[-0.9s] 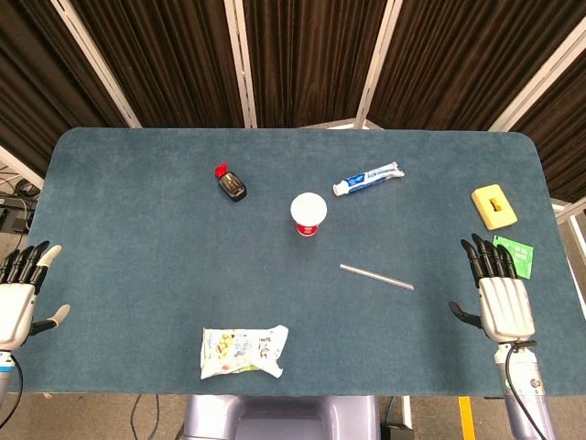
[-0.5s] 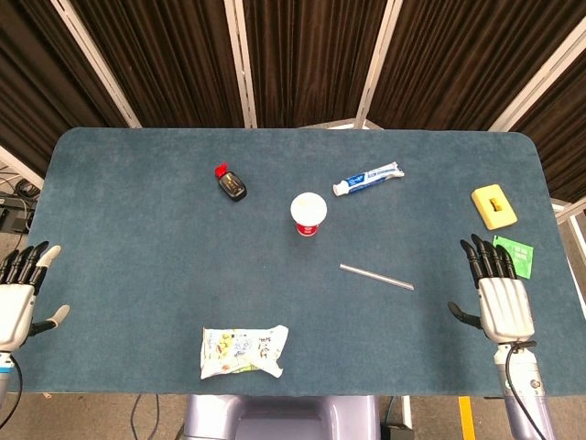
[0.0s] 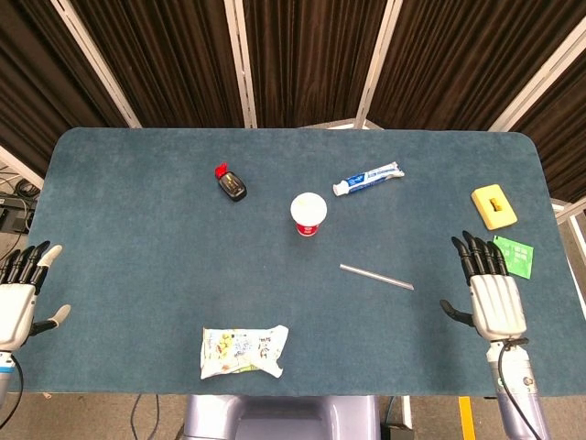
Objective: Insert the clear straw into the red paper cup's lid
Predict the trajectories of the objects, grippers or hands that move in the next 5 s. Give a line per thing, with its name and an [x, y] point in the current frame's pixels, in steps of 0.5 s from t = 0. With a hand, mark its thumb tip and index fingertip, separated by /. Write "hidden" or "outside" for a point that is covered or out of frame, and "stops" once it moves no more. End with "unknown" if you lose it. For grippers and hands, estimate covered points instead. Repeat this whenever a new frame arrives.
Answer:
clear straw: [376, 277] [376, 277] [376, 277] [376, 277] [376, 277] [376, 277] [376, 277] [377, 277] [378, 278] [374, 272] [375, 229]
right robot hand: [441, 302]/[453, 238] [407, 290]/[410, 268] [382, 285]/[385, 271] [373, 284]/[374, 277] [375, 287]/[373, 274] [378, 282]/[376, 271] [379, 282]/[378, 273] [380, 281]/[380, 275] [380, 281]/[380, 275] [377, 276]/[377, 270] [376, 234]/[378, 227]

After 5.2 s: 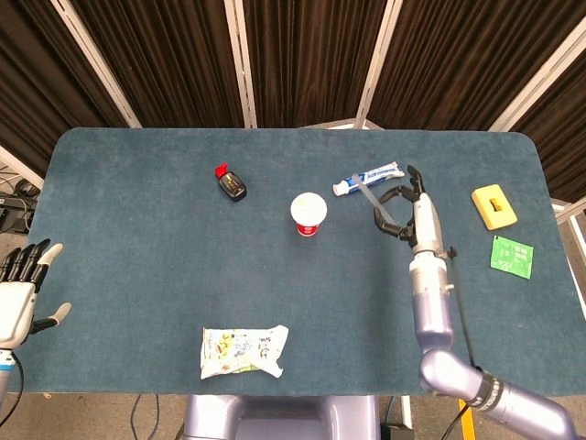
clear straw: [376, 203] [353, 170] [337, 152] [319, 163] [309, 167] [309, 169] [309, 171] [310, 174] [307, 188] [303, 207] [303, 206]
right robot hand: [376, 209]/[380, 201] [349, 181]/[355, 172] [332, 160]/[340, 154] [316, 167]/[323, 162] [305, 170]/[312, 166] [306, 171]/[313, 167] [306, 175]/[313, 170] [307, 177]/[313, 173] [304, 182]/[311, 175] [304, 182]/[313, 168] [322, 180]/[334, 158]

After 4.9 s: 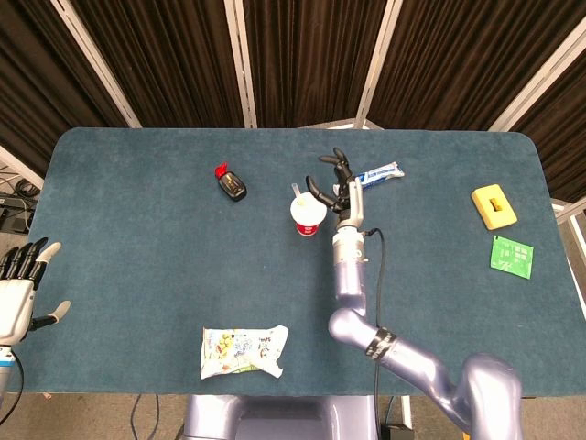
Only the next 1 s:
right robot hand: [308, 177]/[320, 159] [377, 194]/[391, 158] [446, 262]/[451, 209]

